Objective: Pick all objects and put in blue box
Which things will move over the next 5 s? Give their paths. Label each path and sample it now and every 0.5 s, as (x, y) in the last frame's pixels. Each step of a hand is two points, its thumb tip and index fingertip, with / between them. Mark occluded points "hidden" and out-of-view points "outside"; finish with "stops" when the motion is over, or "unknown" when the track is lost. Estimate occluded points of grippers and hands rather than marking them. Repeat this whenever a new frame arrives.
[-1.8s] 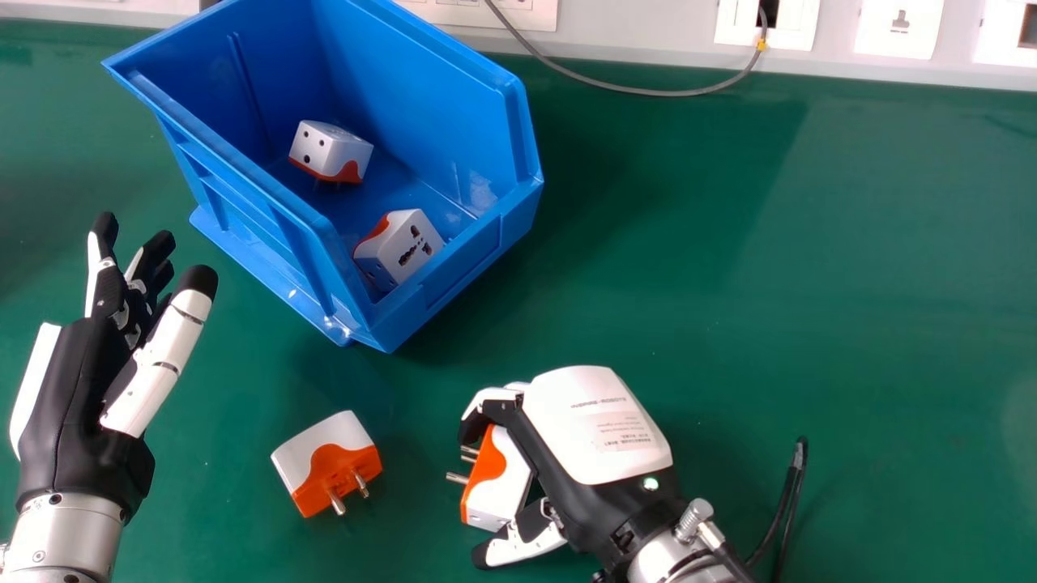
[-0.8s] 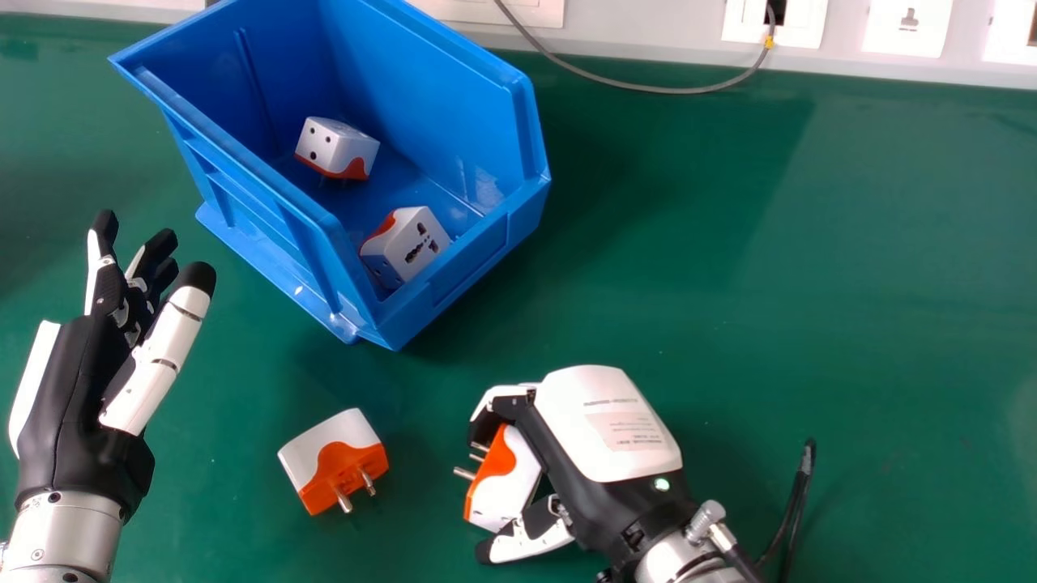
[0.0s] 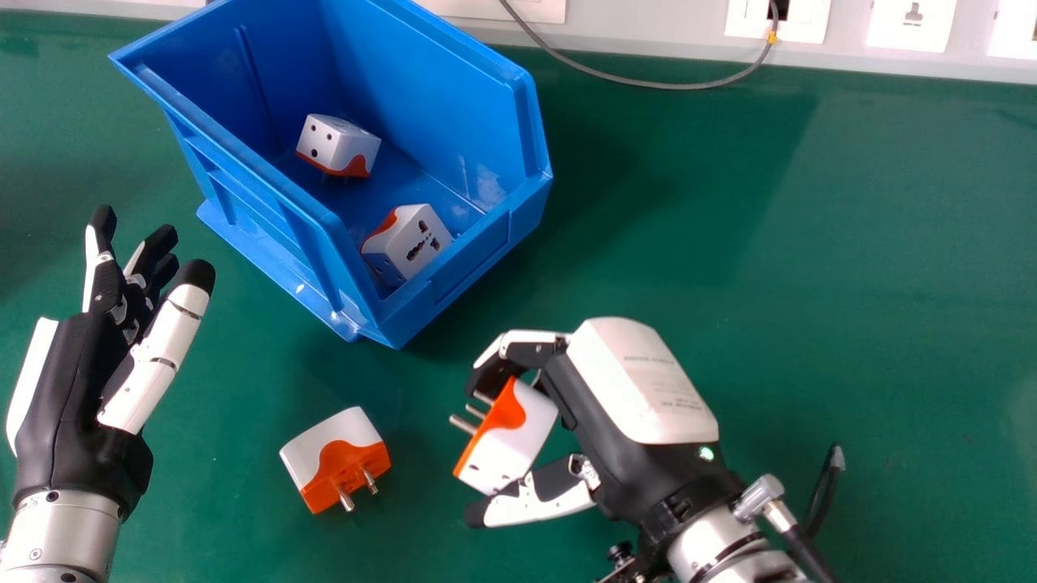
white and orange plug adapter: (506, 436) (515, 379) (509, 199) (448, 161) (387, 122) (373, 122) (395, 158) (401, 180) stops
right robot hand: (475, 515)/(478, 392) (481, 462)/(484, 332) (468, 287)/(478, 154) (426, 244)/(421, 119) (385, 202)/(363, 84) (381, 199)/(352, 85) (407, 211)/(369, 92) (406, 211)/(359, 44) (410, 256)/(359, 34) (457, 363)/(396, 111) (504, 469)/(434, 188)

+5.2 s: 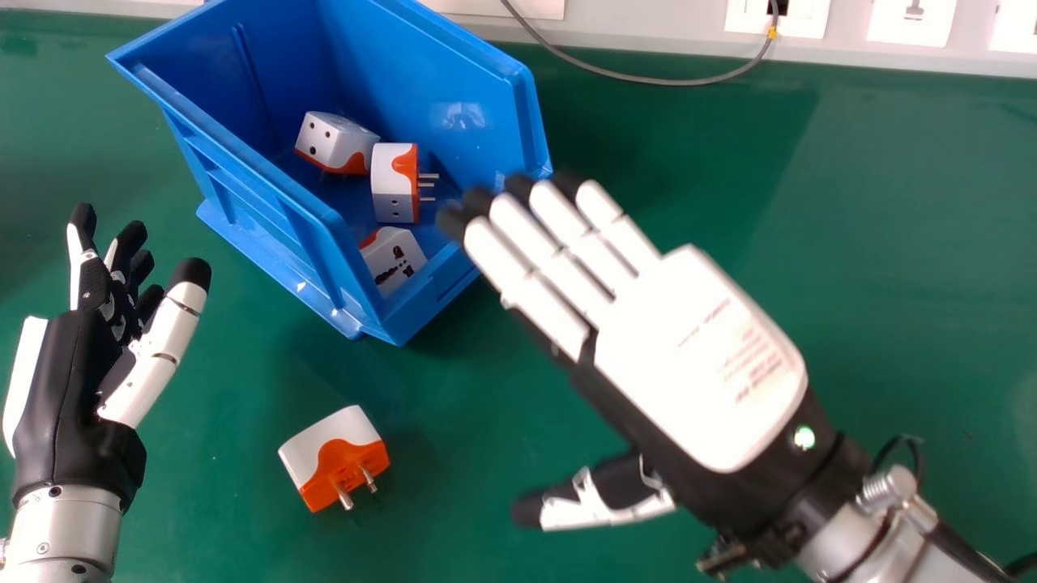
left robot hand: (194, 267)/(84, 212) (178, 265)/(81, 214) (174, 260)/(80, 209) (176, 259)/(82, 208) (174, 257)/(81, 207) (178, 256)/(84, 202) (185, 260)/(89, 208) (193, 255)/(96, 205) (196, 253)/(101, 204) stops
right robot hand: (523, 512)/(449, 219) (526, 563)/(378, 353) (467, 577)/(290, 428) (422, 550)/(240, 461) (414, 542)/(255, 462) (401, 520)/(250, 445) (397, 516)/(254, 442) (397, 512)/(261, 439) (391, 517)/(258, 444) (385, 523)/(251, 455) (381, 532)/(248, 468)

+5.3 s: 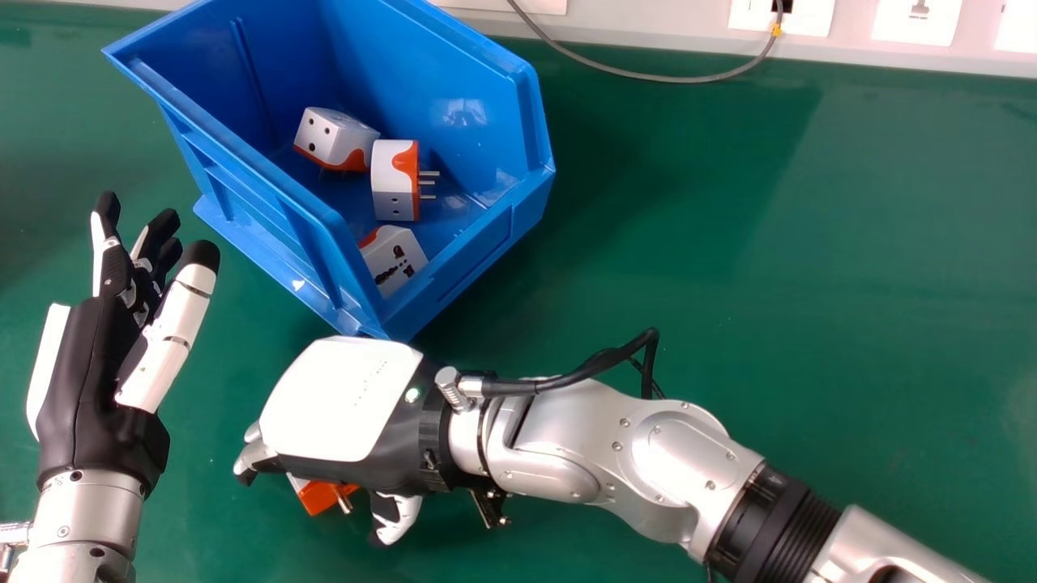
white and orange plug adapter: (332, 462) (345, 468) (357, 473) (355, 467) (353, 460) (355, 455) (356, 450) (399, 440) (476, 364) (543, 340) (551, 533)
right robot hand: (379, 538)/(246, 476) (388, 543)/(277, 484) (395, 547)/(305, 491) (392, 543)/(301, 484) (388, 539)/(297, 477) (386, 539)/(291, 463) (383, 539)/(285, 450) (417, 534)/(319, 430) (465, 447)/(382, 340) (495, 335)/(430, 229) (454, 223)/(397, 121)

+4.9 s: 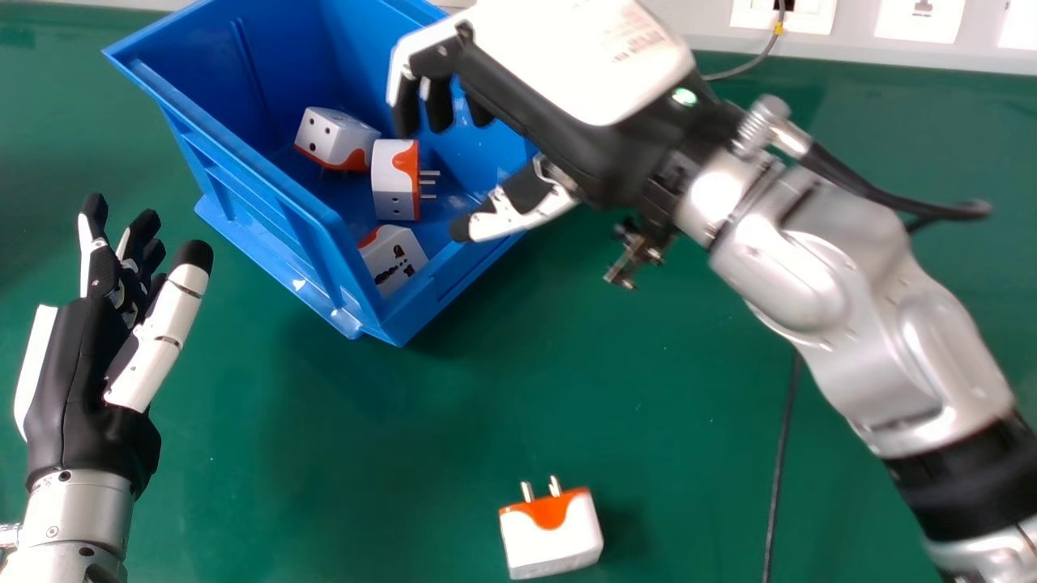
left robot hand: (196, 251)/(96, 202) (199, 258)/(99, 209) (199, 259)/(97, 213) (201, 272)/(96, 219) (207, 304)/(93, 229) (205, 322)/(96, 244) (199, 326)/(90, 250) (194, 321)/(84, 244) (191, 317)/(82, 242) stops
right robot hand: (462, 228)/(405, 126) (421, 201)/(365, 99) (434, 219)/(383, 114) (468, 272)/(425, 152) (545, 401)/(529, 247) (578, 513)/(556, 314) (607, 574)/(544, 351) (604, 581)/(508, 395) (590, 581)/(483, 435) (586, 581)/(485, 458) (590, 581)/(490, 471)

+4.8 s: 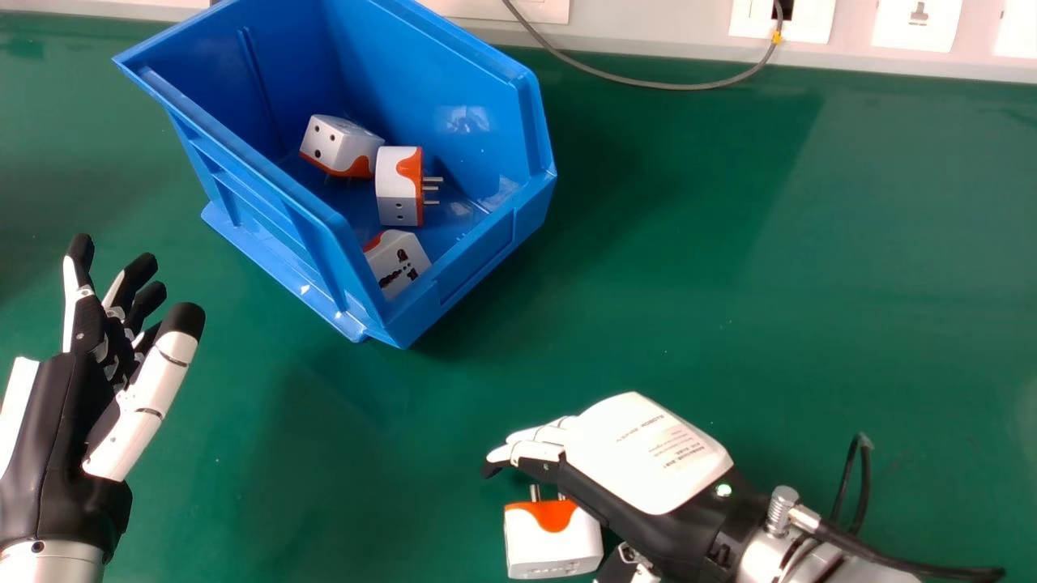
white and orange plug adapter: (553, 536) (553, 536) (553, 536) (549, 530) (561, 533) (577, 502) (583, 437) (569, 379) (539, 298) (480, 211) (401, 153)
left robot hand: (190, 313)/(83, 243) (190, 308)/(80, 238) (190, 304)/(78, 233) (193, 300)/(80, 226) (196, 301)/(83, 225) (191, 298)/(78, 222) (194, 295)/(79, 217) stops
right robot hand: (590, 581)/(489, 470) (591, 581)/(492, 473) (591, 581)/(494, 476) (584, 581)/(513, 493) (580, 581)/(527, 499) (575, 559)/(543, 463) (572, 494)/(549, 402) (552, 440)/(533, 340) (519, 360)/(498, 259) (463, 273)/(437, 174) (399, 211)/(360, 119)

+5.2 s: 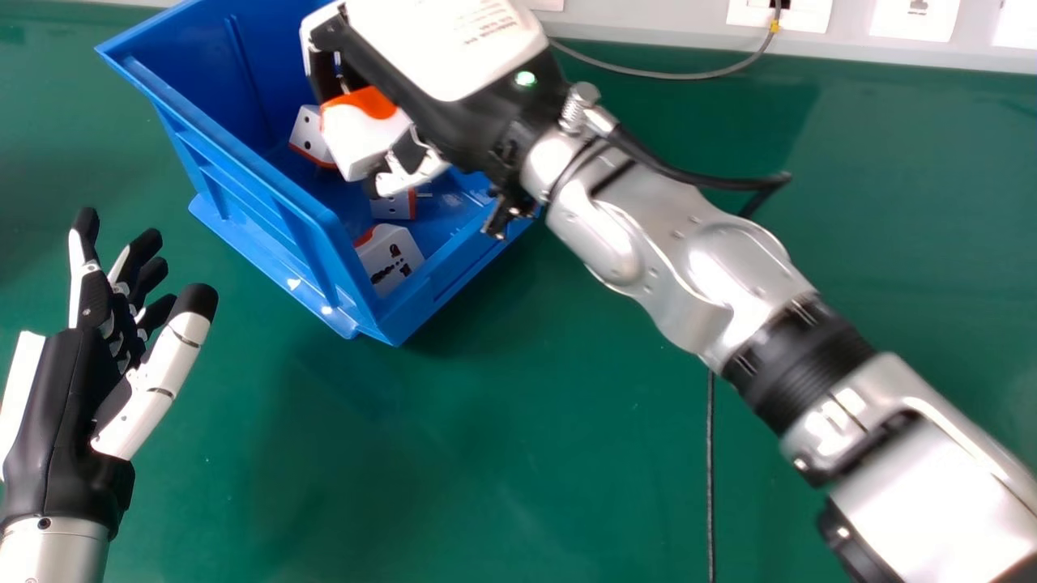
white and orange plug adapter: (397, 181) (397, 181) (401, 188) (409, 200) stops
white and orange plug adapter: (369, 130) (369, 148) (387, 161) (378, 155) stops
left robot hand: (201, 295)/(88, 215) (208, 292)/(94, 213) (207, 284)/(97, 215) (204, 280)/(98, 219) (208, 279)/(98, 215) (208, 280)/(97, 217) (206, 288)/(97, 225) (209, 294)/(97, 224) (211, 299)/(97, 223) (208, 309)/(98, 232) (203, 319)/(99, 248)
right robot hand: (373, 186)/(329, 97) (377, 200)/(332, 113) (410, 218)/(344, 98) (407, 219)/(311, 29) (406, 228)/(321, 2) (451, 259)/(431, 0) (555, 265)/(699, 14) (671, 257)/(750, 87) (787, 248)/(801, 159) (856, 246)/(834, 202) (854, 251)/(839, 201)

